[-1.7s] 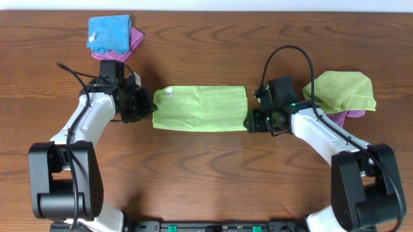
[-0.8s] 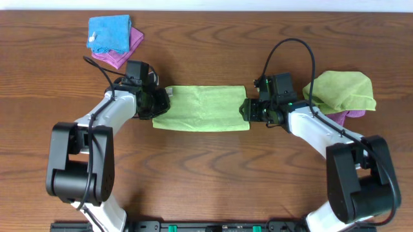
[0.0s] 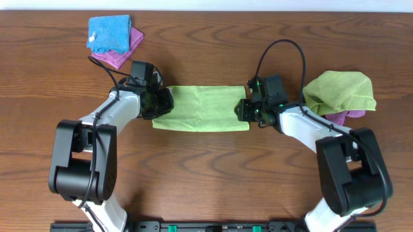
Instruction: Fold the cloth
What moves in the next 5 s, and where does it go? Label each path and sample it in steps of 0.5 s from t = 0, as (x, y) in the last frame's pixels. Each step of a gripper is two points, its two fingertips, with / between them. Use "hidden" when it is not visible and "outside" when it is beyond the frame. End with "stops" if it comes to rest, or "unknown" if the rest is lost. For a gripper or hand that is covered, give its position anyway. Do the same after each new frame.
light green cloth: (201, 108) (200, 107) (200, 105) (200, 105) (201, 107) (201, 108) (201, 108) (199, 108) (198, 105) (193, 103) (185, 104)
robot's right gripper: (235, 110)/(245, 111) (238, 107)/(238, 107) (234, 93)/(234, 93) (230, 100)/(230, 100) (251, 110)/(258, 111) (245, 113)/(254, 115) (241, 112)/(250, 114) (236, 109)/(237, 110) (233, 103)/(233, 103) (216, 89)/(216, 89) (190, 86)/(190, 86)

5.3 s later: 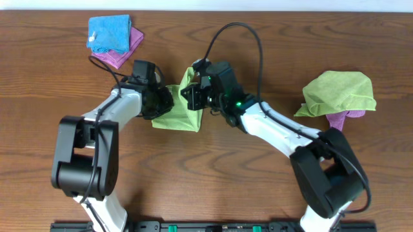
light green cloth: (180, 105) (176, 108) (174, 107) stops
robot's left gripper: (170, 107)/(171, 106) (147, 94)/(148, 94) (146, 95)/(146, 95) (132, 92)/(133, 92) (130, 93)/(131, 93) (130, 93)/(131, 93) (129, 96)/(138, 90) (132, 120)/(154, 103) (143, 134)/(162, 117) (147, 138)/(165, 119) (151, 134)/(169, 116)
robot's right gripper: (182, 93)/(182, 93) (173, 101)/(173, 101) (165, 102)/(166, 102) (148, 109)/(157, 104) (172, 96)/(173, 96) (158, 122)/(158, 122) (161, 103)/(174, 97) (208, 102)/(236, 90) (269, 149)/(301, 141) (274, 161)/(306, 155) (274, 161)/(306, 155)

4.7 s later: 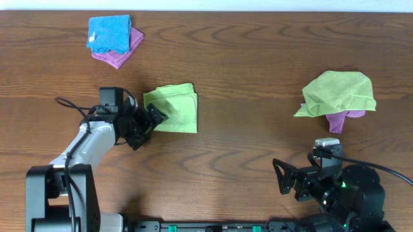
light green cloth: (171, 108) (172, 108) (172, 108) (160, 75) (142, 28) (122, 17) (120, 12) (117, 22) (115, 26) (111, 29) (109, 29)
robot's left gripper: (150, 135)/(167, 118) (150, 132)/(167, 114) (154, 126)/(168, 110) (165, 100)/(166, 100) (142, 19)/(142, 19) (118, 5)/(119, 5) outside (112, 14)/(112, 13) (99, 33)/(105, 27) (89, 47)/(102, 34) (64, 44)/(86, 24)

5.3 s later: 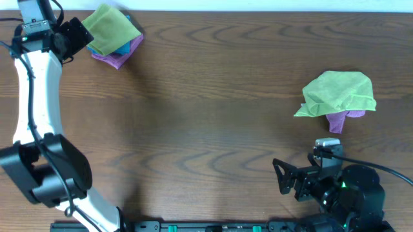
robot's left gripper: (58, 48)/(85, 29) (65, 72)/(95, 55) (60, 102)/(99, 90) (59, 162)/(106, 156) (91, 152)/(129, 153) (106, 152)/(140, 158) (111, 153)/(144, 160) (110, 157)/(141, 161) (104, 160)/(136, 160) stops

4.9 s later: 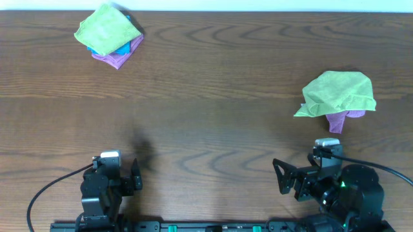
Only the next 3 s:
robot's right gripper: (274, 161)/(306, 156) (277, 165)/(310, 157) (285, 158)/(318, 154) (287, 160)/(320, 157) (284, 161)/(316, 158) stops

